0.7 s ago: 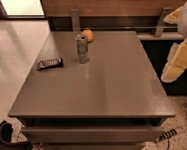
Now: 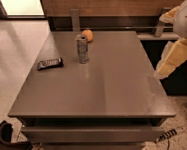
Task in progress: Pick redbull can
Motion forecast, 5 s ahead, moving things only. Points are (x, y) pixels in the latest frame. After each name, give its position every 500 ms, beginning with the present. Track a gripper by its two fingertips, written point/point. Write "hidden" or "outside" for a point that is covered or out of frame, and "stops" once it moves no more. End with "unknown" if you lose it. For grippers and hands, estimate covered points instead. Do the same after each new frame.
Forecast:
robot gripper: (155, 76)/(160, 19) (134, 69)/(143, 20) (112, 63)/(126, 22) (102, 61)/(116, 23) (98, 59)/(112, 24) (94, 55)/(108, 24) (89, 54)/(104, 27) (84, 58)/(98, 34) (79, 58)/(92, 38) (76, 54)/(86, 40) (77, 51)/(82, 43)

